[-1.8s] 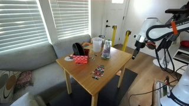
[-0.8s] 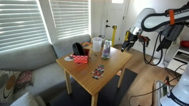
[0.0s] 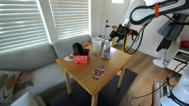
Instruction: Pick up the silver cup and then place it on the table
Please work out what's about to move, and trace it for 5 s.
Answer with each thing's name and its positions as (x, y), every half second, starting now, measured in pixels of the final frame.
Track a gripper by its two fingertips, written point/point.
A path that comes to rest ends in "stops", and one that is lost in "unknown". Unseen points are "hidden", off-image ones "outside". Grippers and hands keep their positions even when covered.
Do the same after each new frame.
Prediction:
gripper: (117, 42)/(110, 41) (117, 42)/(110, 41) (120, 32)/(113, 30) (125, 25)/(119, 23) (127, 24)/(121, 22) (122, 27)/(117, 28) (121, 27)/(116, 27) (116, 30)/(111, 31) (109, 31)/(106, 33) (107, 34)/(104, 35) (106, 36)/(104, 37)

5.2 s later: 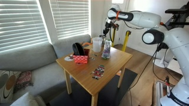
silver cup: (102, 39) (102, 37) (100, 28) (102, 27) (103, 28) (103, 30) (98, 30) (93, 30) (94, 31) (97, 33) (99, 38)
translucent plastic pitcher: (97, 44) (97, 44) (97, 44) (97, 44) (97, 44) (90, 46) (88, 47) stops
small wooden block: hidden (101, 35) (100, 27) (101, 26) (101, 29) (93, 45) (91, 48) stops
gripper: (105, 36)/(104, 37) (104, 34)/(104, 35) (102, 23)/(102, 23) (102, 21)/(102, 22) (104, 22)/(104, 23) (103, 24)/(103, 25) (100, 25)/(100, 25) (93, 24)/(93, 25) (96, 26)/(95, 27) (98, 28)/(98, 28) (101, 33)/(101, 34)

